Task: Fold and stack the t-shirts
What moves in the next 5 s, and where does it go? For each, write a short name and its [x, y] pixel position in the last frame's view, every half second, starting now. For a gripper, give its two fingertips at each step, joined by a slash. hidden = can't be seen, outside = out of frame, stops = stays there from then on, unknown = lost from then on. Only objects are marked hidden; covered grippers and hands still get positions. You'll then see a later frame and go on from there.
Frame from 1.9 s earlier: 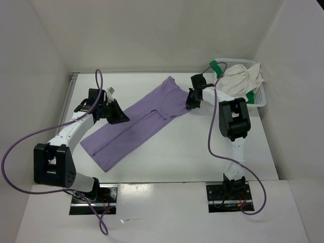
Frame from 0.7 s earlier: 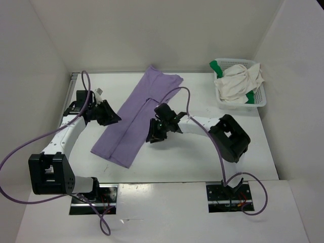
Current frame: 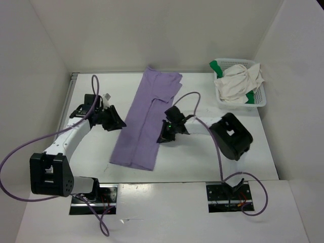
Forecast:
purple t-shirt: [147, 119] [154, 121] [157, 121] [157, 121] [159, 114] [159, 108] [160, 106] stops
robot's left gripper: [123, 127]/[126, 125] [126, 152]/[135, 148] [127, 165]/[135, 161] [133, 167]/[134, 167] [133, 168]/[133, 168] [137, 121]/[137, 121] [138, 111]/[141, 109] [142, 113]/[144, 112] [143, 132]/[145, 130] [132, 132]/[137, 128] [135, 137]/[140, 133]
robot's right gripper: [158, 142]/[158, 142] [176, 152]/[182, 155] [174, 164]/[179, 167] [175, 167]/[176, 168] [176, 164]/[176, 164] [180, 118]/[180, 118] [180, 109]/[180, 109] [175, 102]/[175, 102] [157, 109]/[157, 109] [160, 110]/[162, 111] [176, 132]/[182, 135]

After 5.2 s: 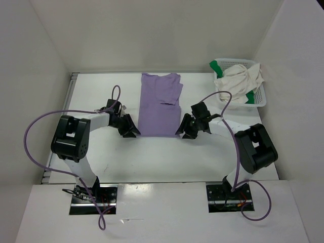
purple t-shirt: [160, 105] [160, 106] [159, 110] [159, 120] [160, 121] [160, 118] [160, 118] [146, 104] [88, 91] stops
robot's left gripper: [136, 136]/[140, 134] [138, 135]/[138, 135] [133, 143]/[133, 143] [134, 122]/[134, 122] [140, 107]/[140, 107] [125, 103]/[133, 97] [138, 118]/[144, 115] [129, 95]/[129, 95] [79, 108]/[85, 96] [113, 100]/[117, 95] [143, 121]/[149, 118]
robot's right gripper: [176, 134]/[182, 137] [178, 136]/[178, 136] [176, 148]/[176, 148] [182, 123]/[182, 123] [181, 107]/[181, 107] [176, 95]/[183, 99] [183, 105]/[185, 106] [184, 112]/[187, 114] [184, 116]/[187, 117] [193, 98]/[193, 98] [230, 83]/[236, 88]

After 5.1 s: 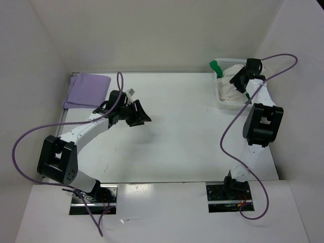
white t-shirt: [238, 83] [238, 83] [212, 87] [178, 91] [156, 109] [147, 136] [147, 136] [149, 138] [151, 140] stops
robot's left gripper: [145, 123]/[151, 120] [146, 124]/[152, 121] [147, 117]/[153, 114] [126, 100]/[131, 95] [105, 99]/[111, 92] [104, 115]/[112, 108] [112, 120]/[114, 117] [131, 110]/[131, 110] [166, 144]/[175, 136] [124, 138]/[135, 128] [121, 132]/[122, 130]
robot's right gripper: [232, 83]/[237, 89] [232, 83]/[232, 83] [241, 72]/[241, 72] [199, 36]/[199, 36] [184, 76]/[184, 76] [182, 100]/[182, 100] [156, 121]/[160, 121] [158, 116]/[162, 116] [197, 109]/[202, 112] [186, 128]/[194, 132] [192, 119]/[194, 121]

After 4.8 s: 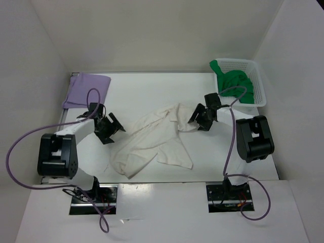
white t-shirt: [153, 140] [153, 137] [157, 88] [157, 104] [150, 120] [150, 116] [151, 116] [151, 116] [151, 116] [152, 115] [153, 114]
robot's left gripper: [114, 141]/[124, 131] [121, 121]/[121, 121] [99, 75]/[99, 75] [74, 48]/[74, 48] [115, 88]/[116, 87] [105, 96]/[106, 95] [110, 153]/[113, 147] [107, 158]/[109, 153] [108, 159]/[110, 154] [110, 143]/[110, 143] [110, 127]/[110, 127]
robot's right gripper: [189, 123]/[198, 129] [193, 112]/[193, 112] [209, 76]/[209, 76] [216, 60]/[216, 60] [183, 85]/[185, 86] [196, 91]/[196, 91] [192, 133]/[193, 134] [189, 134]/[191, 135] [188, 133]/[190, 134] [185, 134]/[190, 137] [178, 149]/[184, 153]

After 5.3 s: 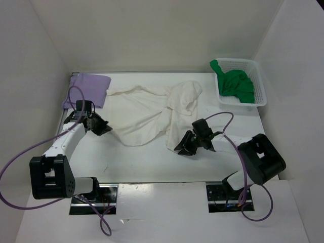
white t-shirt: [154, 113] [156, 108] [173, 87] [163, 101] [153, 102] [155, 48] [162, 95] [157, 111] [159, 105] [159, 100] [158, 100]
robot's left gripper: [111, 129]/[111, 129] [112, 127]/[112, 127] [74, 33]/[74, 33] [69, 29]/[69, 29] [94, 57]/[94, 57] [77, 28]/[77, 28] [96, 108]/[96, 108] [98, 135]/[98, 135] [98, 114]/[98, 114] [100, 104]/[100, 104] [99, 104]/[102, 99]
robot's right gripper: [175, 150]/[178, 153] [180, 139]/[180, 139] [231, 34]/[231, 34] [232, 22]/[232, 22] [203, 30]/[203, 30] [229, 3]/[229, 3] [207, 119]/[207, 119] [205, 143]/[205, 143] [201, 110]/[201, 110] [203, 94]/[203, 94] [202, 87]/[205, 89]

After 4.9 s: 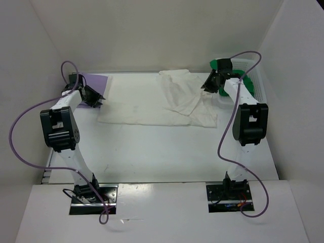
white t-shirt: [158, 100] [158, 100] [158, 100] [159, 102] [161, 109] [161, 118] stops
robot's left gripper: [102, 103]/[104, 99] [96, 119]/[98, 115] [100, 123]/[101, 122] [101, 122]/[101, 122] [99, 136]/[99, 136] [94, 151]/[98, 142] [104, 131]/[104, 131] [134, 135]/[134, 135] [134, 134]/[134, 134] [131, 134]/[131, 134] [128, 133]/[128, 133]
robot's right gripper: [202, 88]/[204, 90] [206, 110]/[206, 110] [213, 121]/[218, 126] [214, 124]/[214, 124] [224, 130]/[224, 130] [223, 136]/[226, 140] [206, 126]/[206, 126] [193, 132]/[196, 135] [191, 136]/[194, 139] [191, 137]/[191, 137] [182, 118]/[183, 119]

